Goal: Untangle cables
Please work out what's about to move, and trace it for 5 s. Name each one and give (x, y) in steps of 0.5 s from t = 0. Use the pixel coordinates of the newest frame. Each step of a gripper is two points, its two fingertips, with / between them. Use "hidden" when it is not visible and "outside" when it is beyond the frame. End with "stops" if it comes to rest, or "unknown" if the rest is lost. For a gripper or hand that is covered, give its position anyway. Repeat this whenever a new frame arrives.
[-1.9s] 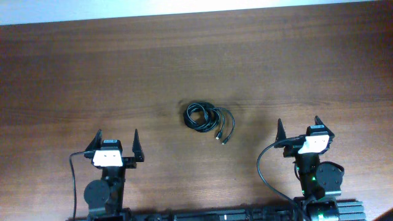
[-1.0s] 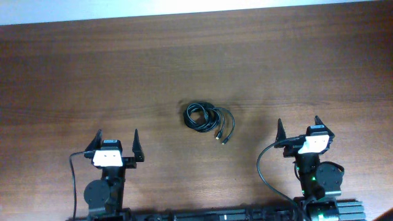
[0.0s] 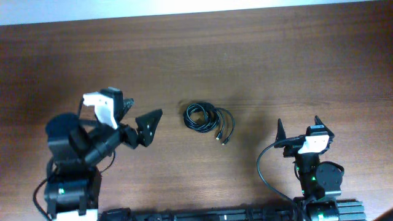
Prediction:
black cable: (206, 118) (206, 118) (205, 133) (205, 144) (205, 144) (200, 141) (176, 130) (170, 126) (168, 124) (171, 125) (183, 121)
black cable: (206, 118) (206, 118) (206, 135) (206, 147) (206, 147) (201, 144) (177, 133) (171, 129) (168, 127) (171, 128) (183, 124)
black cable: (202, 117) (202, 117) (204, 132) (204, 142) (204, 142) (200, 139) (176, 128) (170, 124) (168, 122) (171, 123) (183, 119)
robot's left gripper: (134, 101)/(160, 111) (173, 107)/(189, 104) (190, 131)/(190, 131) (141, 134)/(141, 134) (175, 129)/(195, 124) (187, 143)/(196, 141) (163, 129)/(165, 129) (146, 125)/(148, 125) (155, 117)/(156, 117) (159, 118)/(161, 118) (174, 115)/(175, 115)
robot's right gripper: (280, 120)/(313, 117) (280, 120)/(313, 117) (280, 120)/(313, 117) (280, 120)/(313, 117) (280, 120)/(313, 117) (280, 120)/(313, 117) (280, 120)/(313, 117) (268, 124)/(299, 116) (246, 103)/(264, 95) (188, 117)/(192, 114) (191, 115)/(191, 114)

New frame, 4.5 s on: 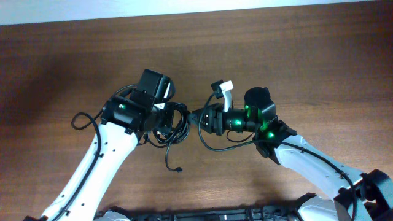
black cable: (171, 125) (183, 121) (195, 116) (194, 114) (183, 112) (176, 113) (175, 117) (173, 107) (170, 103) stops
black cable: (171, 128) (183, 124) (195, 120) (194, 117) (184, 115) (177, 116) (175, 120) (172, 112) (168, 107) (166, 106) (170, 107)
black cable: (171, 123) (183, 119) (195, 115) (194, 112) (184, 110) (177, 111) (176, 115) (174, 105) (170, 102) stops
robot's left gripper: (159, 118)/(161, 118) (174, 115)/(175, 115) (165, 109)/(165, 109) (163, 115)/(186, 113) (179, 110)/(180, 109) (163, 110)/(165, 110) (162, 109)/(163, 110) (139, 99)/(140, 99) (156, 99)/(157, 99) (163, 100)/(164, 100) (156, 96)/(157, 96)
robot's right gripper: (188, 117)/(192, 114) (191, 115)/(191, 114) (205, 111)/(205, 111) (210, 103)/(210, 103) (201, 105)/(208, 103) (235, 84)/(248, 82) (187, 108)/(192, 100) (216, 96)/(216, 96) (177, 101)/(183, 97) (179, 102)/(182, 101) (207, 98)/(210, 94)

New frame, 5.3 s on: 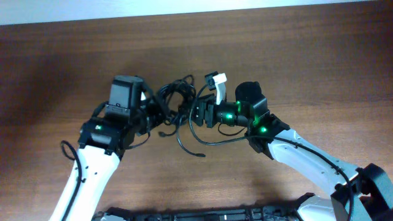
black cable: (177, 104) (170, 99) (163, 93) (171, 97) (178, 99) (184, 102) (192, 112) (191, 119) (189, 118) (181, 103) (187, 92)
black cable: (178, 110) (172, 103) (165, 97) (172, 99) (178, 102) (184, 106) (192, 118) (189, 124) (187, 123) (184, 107) (190, 96)
black cable: (176, 101) (170, 97) (163, 92) (170, 95) (177, 98) (184, 101) (191, 109) (190, 115) (188, 114) (179, 101) (185, 89)
robot's left gripper: (163, 110)/(164, 109) (159, 104)/(170, 111) (172, 105)/(172, 105) (165, 111)/(165, 111) (186, 101)/(186, 101) (171, 94)/(171, 94) (157, 123)/(173, 97) (168, 124)/(175, 115) (176, 128)/(176, 128) (157, 114)/(157, 113) (178, 91)/(179, 90)
robot's right gripper: (179, 108)/(186, 103) (191, 112)/(191, 112) (188, 113)/(195, 106) (183, 105)/(200, 106) (230, 86)/(245, 92) (255, 92)/(270, 103) (235, 112)/(255, 119) (237, 109)/(257, 115) (235, 120)/(255, 128) (186, 124)/(203, 130) (200, 114)/(217, 118)

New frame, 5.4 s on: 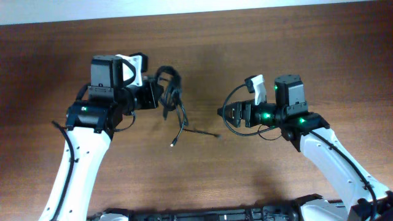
black cable: (171, 93) (178, 97) (172, 97) (202, 104) (192, 104) (174, 109) (207, 120) (205, 117) (195, 95) (202, 96) (206, 100)
black cable: (174, 100) (180, 108) (174, 111) (198, 116) (190, 113) (176, 111) (200, 129) (200, 126) (201, 105) (204, 106) (208, 109)
black cable: (170, 90) (178, 95) (172, 95) (201, 102) (191, 102) (170, 109) (199, 126) (198, 121) (192, 91) (201, 95) (204, 99)
robot's left gripper: (161, 89)/(161, 89) (188, 101)/(189, 101) (170, 94)/(170, 94) (192, 102)/(192, 102) (189, 100)/(189, 100) (142, 99)/(142, 99) (176, 100)/(187, 106) (194, 120)/(201, 97) (201, 91)/(201, 91) (209, 98)/(209, 98) (199, 97)/(199, 97)
robot's right gripper: (219, 111)/(233, 108) (209, 106)/(209, 106) (226, 98)/(228, 99) (202, 99)/(208, 99) (192, 91)/(199, 94) (284, 82)/(284, 82) (256, 94)/(264, 99) (255, 101)/(266, 106) (246, 91)/(255, 92) (215, 97)/(215, 97) (253, 83)/(260, 82)

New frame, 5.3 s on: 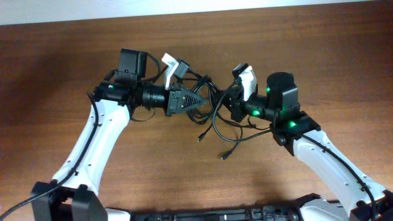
black cable: (208, 103) (197, 99) (203, 102) (218, 103) (219, 105) (201, 105) (183, 101) (186, 101) (189, 101) (186, 94) (184, 89)
black cable: (211, 112) (201, 108) (205, 112) (217, 111) (217, 113) (202, 115) (188, 114) (192, 116) (195, 119) (188, 115) (183, 112)
black cable: (206, 102) (197, 98) (202, 101) (214, 102) (215, 105) (201, 107) (187, 106) (191, 107) (195, 108) (196, 106) (195, 104)
robot's left gripper: (205, 101)/(205, 101) (191, 95)/(191, 95) (201, 101)/(201, 101) (191, 99)/(191, 99) (183, 96)/(183, 96) (177, 103)/(177, 103) (169, 88)/(169, 88) (162, 95)/(167, 96) (146, 96)/(171, 98) (108, 102)/(142, 96) (46, 146)/(84, 120)
robot's right gripper: (217, 93)/(217, 93) (318, 96)/(320, 98) (203, 100)/(212, 91) (239, 90)/(239, 90) (273, 95)/(285, 100) (246, 96)/(271, 103) (264, 99)/(288, 110) (264, 101)/(288, 112) (247, 87)/(267, 91) (245, 89)/(264, 92) (224, 73)/(248, 65)

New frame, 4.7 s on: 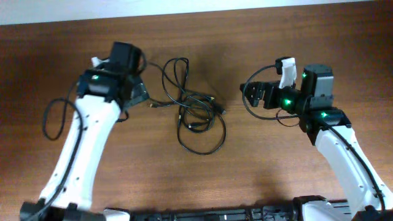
black cable: (184, 89) (184, 89) (182, 94) (192, 79) (229, 67) (237, 72) (306, 60) (371, 53) (354, 42) (357, 38) (360, 34)
black cable: (183, 112) (183, 112) (183, 112) (186, 112) (199, 114) (196, 114) (177, 110) stops
black cable: (195, 104) (195, 104) (195, 104) (198, 103) (214, 104) (210, 105) (193, 98) stops
robot's left gripper: (104, 106)/(137, 94) (33, 192)/(74, 163) outside/(63, 197) outside/(55, 203) (95, 130)/(125, 116) (190, 87)/(209, 94) (146, 103)/(146, 103) (133, 109)/(159, 103) stops
robot's right gripper: (241, 87)/(261, 85) (205, 68)/(230, 58) (185, 106)/(200, 93) (211, 52)/(211, 52) (225, 52)/(225, 52) (211, 63)/(212, 63) outside outside (340, 7)/(340, 7) (350, 47)/(378, 62) (253, 38)/(281, 47)

